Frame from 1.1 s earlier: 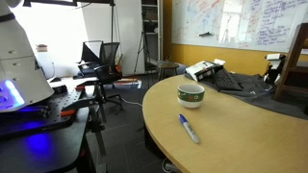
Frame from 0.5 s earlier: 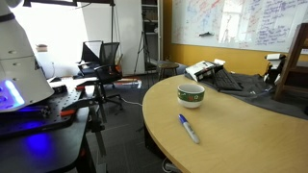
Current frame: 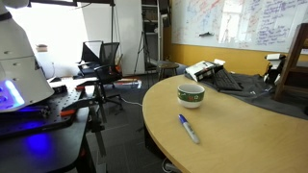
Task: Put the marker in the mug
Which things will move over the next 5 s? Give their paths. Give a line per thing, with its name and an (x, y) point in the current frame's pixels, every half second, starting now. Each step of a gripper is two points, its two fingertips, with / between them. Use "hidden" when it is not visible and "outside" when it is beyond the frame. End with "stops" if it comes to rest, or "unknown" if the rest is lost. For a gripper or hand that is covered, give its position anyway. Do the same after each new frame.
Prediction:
gray marker with blue cap: (189, 129) (189, 129) (189, 129) (189, 129) (189, 129) (189, 129) (193, 128) (195, 124) (196, 99) (190, 84) (180, 74)
gripper: (168, 27)/(169, 26) (168, 66)/(179, 62) (162, 88)/(178, 83) (162, 87)/(178, 83) (171, 103)/(191, 97) (179, 122)/(200, 117) (191, 132)/(204, 128) (196, 130)/(201, 129) (197, 106)/(202, 105) (188, 83)/(191, 82) (179, 76)/(182, 75)

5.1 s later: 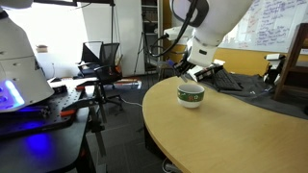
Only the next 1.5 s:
gray marker with blue cap: (178, 71) (182, 78) (185, 86) (189, 93)
gripper: (178, 76)/(181, 75) (181, 81)/(184, 79) (185, 85)/(189, 83) (184, 87)/(196, 82)

